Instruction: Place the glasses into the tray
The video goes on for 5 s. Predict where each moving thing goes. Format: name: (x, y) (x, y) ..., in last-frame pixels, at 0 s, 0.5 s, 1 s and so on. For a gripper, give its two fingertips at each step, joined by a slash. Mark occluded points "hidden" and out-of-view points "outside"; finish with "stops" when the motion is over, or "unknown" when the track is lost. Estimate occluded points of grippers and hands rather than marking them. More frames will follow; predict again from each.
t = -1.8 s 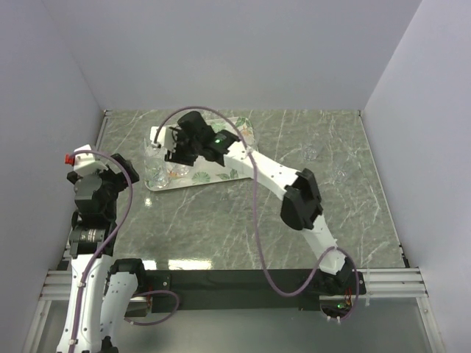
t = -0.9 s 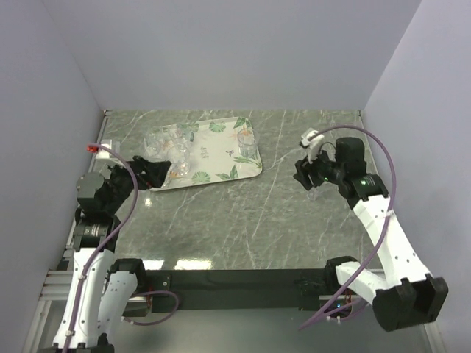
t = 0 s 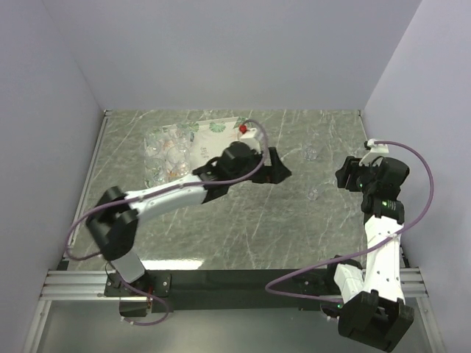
small clear glass: (313, 190) (313, 190) (312, 190) (306, 191) (274, 183) (225, 159) (210, 145) (207, 142) stops
robot's left gripper: (269, 171)/(290, 173) (297, 180)/(314, 180) (302, 185)/(313, 185) (304, 187)/(304, 187) (277, 182)/(278, 182) (220, 159)/(221, 159) (203, 144)/(204, 144) (202, 138)/(202, 138) (197, 137)/(207, 136) (183, 121)/(206, 118) (149, 150)/(177, 148)
robot's right gripper: (337, 172)/(352, 173) (339, 171)/(354, 172) (340, 171)/(355, 172) (341, 171)/(356, 172) (341, 171)/(356, 172) (341, 171)/(356, 172) (341, 172)/(356, 173) (341, 172)/(356, 173) (341, 172)/(356, 173) (331, 176)/(345, 173) (327, 175)/(340, 171)

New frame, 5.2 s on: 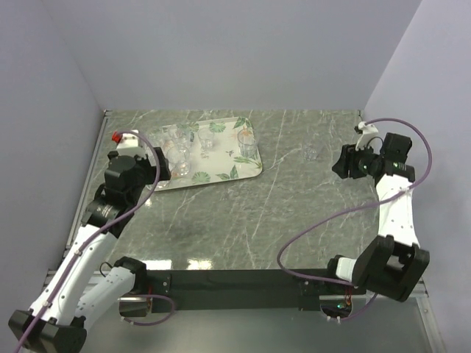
clear glass tumbler: (340, 171) (340, 171) (340, 171) (340, 171) (339, 172) (306, 176) (253, 167) (218, 158) (210, 159) (207, 158) (206, 156)
robot's left gripper: (139, 162)/(167, 160) (135, 166)/(163, 163) (134, 166)/(163, 163) (134, 166)/(163, 163) (134, 166)/(162, 163) (133, 167)/(162, 163) (129, 167)/(157, 162) (123, 167)/(152, 161) (120, 167)/(150, 160) stops
robot's right gripper: (333, 168)/(345, 166) (336, 170)/(347, 169) (329, 169)/(340, 167) (332, 171)/(340, 169) (333, 172)/(334, 172) (300, 180)/(301, 179) (254, 170)/(254, 170) (218, 160)/(218, 160) (210, 163)/(210, 163) (206, 165)/(206, 164) (206, 162)/(205, 154)

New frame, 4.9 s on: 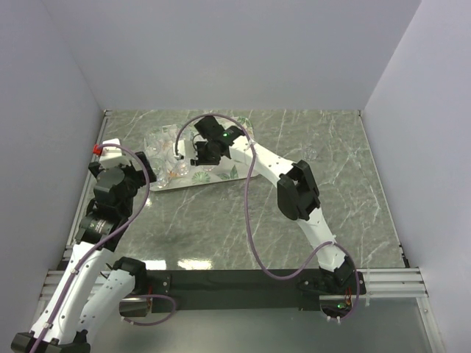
clear glass tumbler: (311, 148) (311, 148) (311, 148) (311, 148) (311, 148) (311, 148) (309, 148) (286, 151) (258, 155) (245, 158) (244, 157)
robot's right gripper: (206, 164)/(205, 157) (214, 151)/(214, 142) (267, 145)/(271, 138) (294, 146)/(299, 142) (300, 148)/(307, 143) (303, 146)/(309, 142) (305, 148)/(305, 148) (291, 153)/(291, 152) (250, 162)/(250, 162) (240, 163)/(240, 162) (238, 165)/(239, 163)

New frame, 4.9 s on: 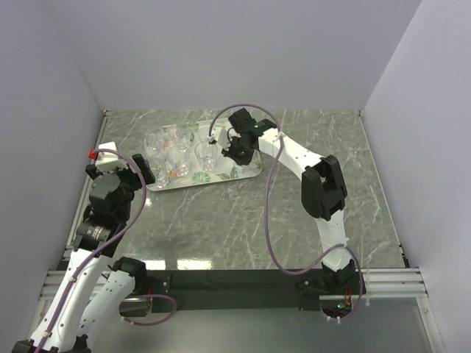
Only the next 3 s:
robot's left gripper: (117, 167)/(146, 160) (117, 167)/(146, 160) (119, 167)/(148, 161) (128, 169)/(157, 164) (148, 169)/(173, 165) (147, 166)/(173, 163) (132, 165)/(160, 161)
robot's right gripper: (239, 165)/(239, 163) (242, 167)/(245, 158) (262, 159)/(275, 138) (308, 161)/(334, 151) (332, 159)/(362, 160) (343, 151)/(371, 159) (357, 150)/(385, 163)

